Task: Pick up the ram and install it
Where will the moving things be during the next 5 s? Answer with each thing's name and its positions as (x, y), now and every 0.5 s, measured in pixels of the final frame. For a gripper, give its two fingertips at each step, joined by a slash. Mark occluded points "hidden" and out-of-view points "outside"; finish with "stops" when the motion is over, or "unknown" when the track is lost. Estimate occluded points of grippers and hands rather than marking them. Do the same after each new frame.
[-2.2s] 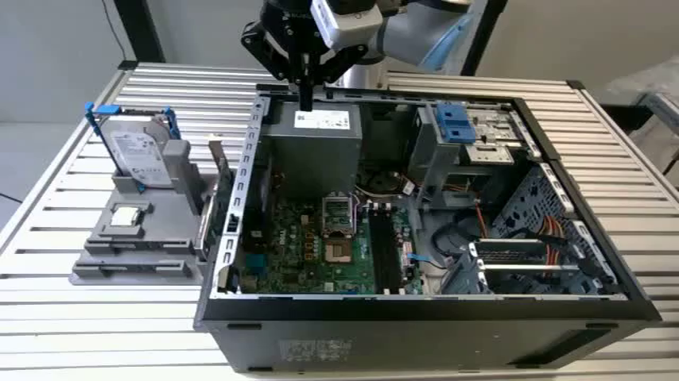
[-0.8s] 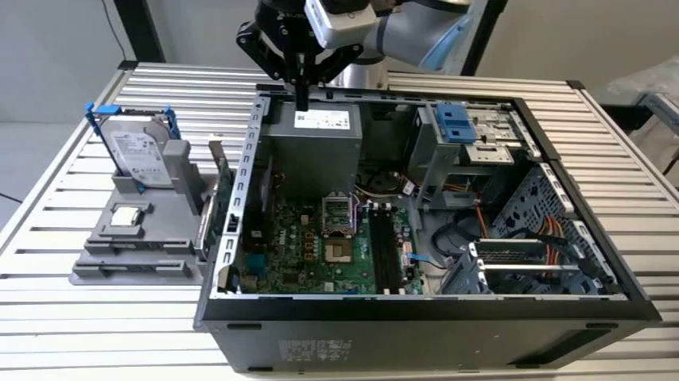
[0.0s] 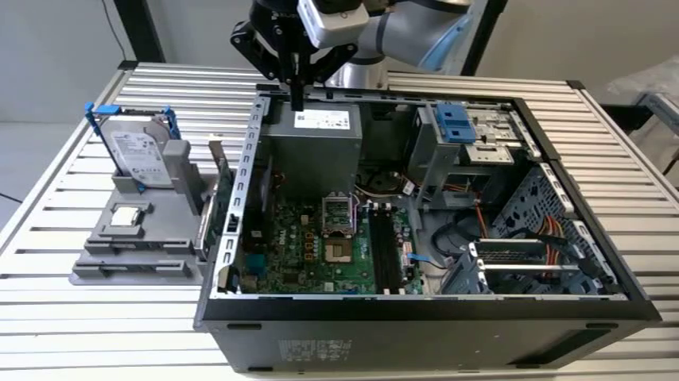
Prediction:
gripper: (299, 107)/(299, 107) (295, 107)/(295, 107) (294, 107)/(294, 107) (294, 107)/(294, 107) (290, 106)/(290, 106) (283, 106)/(283, 106) (275, 106)/(275, 106) (268, 106)/(268, 106) (260, 106)/(260, 106) (251, 105)/(251, 105) (240, 105)/(240, 105)

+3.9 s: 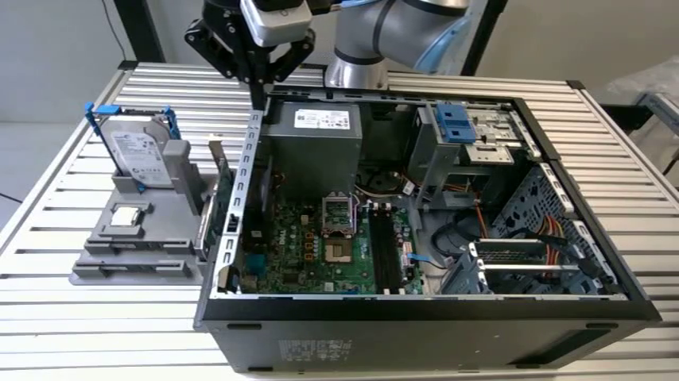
gripper: (261, 106)/(261, 106) (253, 105)/(253, 105) (243, 105)/(243, 105) (232, 105)/(232, 105) (222, 105)/(222, 105) (212, 104)/(212, 104) (202, 104)/(202, 104) (193, 104)/(193, 104) (183, 103)/(183, 103) (174, 103)/(174, 103) (166, 103)/(166, 103)

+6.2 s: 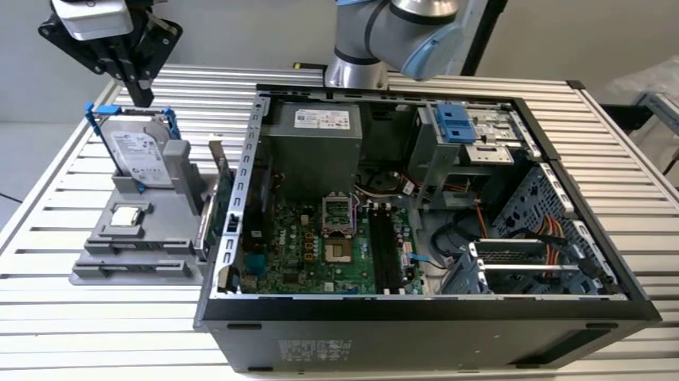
gripper: (146, 102)/(146, 102) (137, 102)/(137, 102) (129, 102)/(129, 102) (121, 102)/(121, 102) stops

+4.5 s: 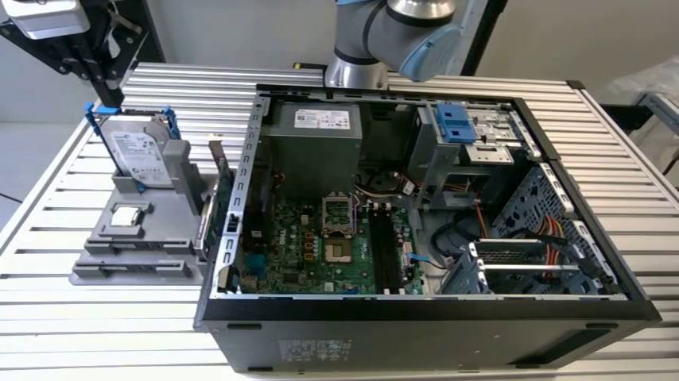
gripper: (116, 103)/(116, 103) (116, 103)/(116, 103) (115, 105)/(115, 105) (114, 107)/(114, 107) (113, 109)/(113, 109) (112, 109)/(112, 109) (112, 109)/(112, 109) (112, 110)/(112, 110) (111, 112)/(111, 112) (109, 115)/(109, 115) (107, 118)/(107, 118)

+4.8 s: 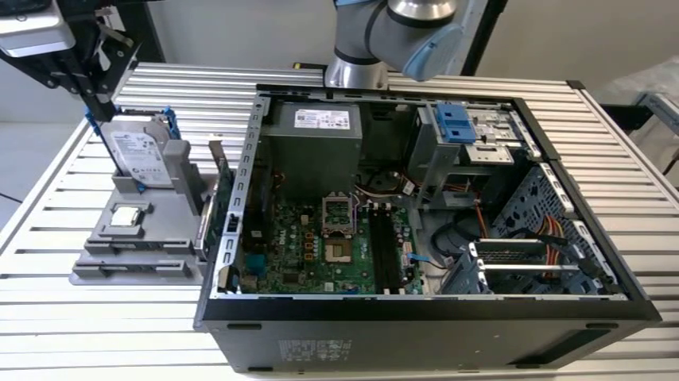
gripper: (108, 116)/(108, 116) (106, 120)/(106, 120) (104, 123)/(104, 123) (102, 127)/(102, 127) (100, 130)/(100, 130) (97, 133)/(97, 133) (96, 135)/(96, 135) (94, 138)/(94, 138) (92, 141)/(92, 141) (90, 144)/(90, 144) (88, 146)/(88, 146)

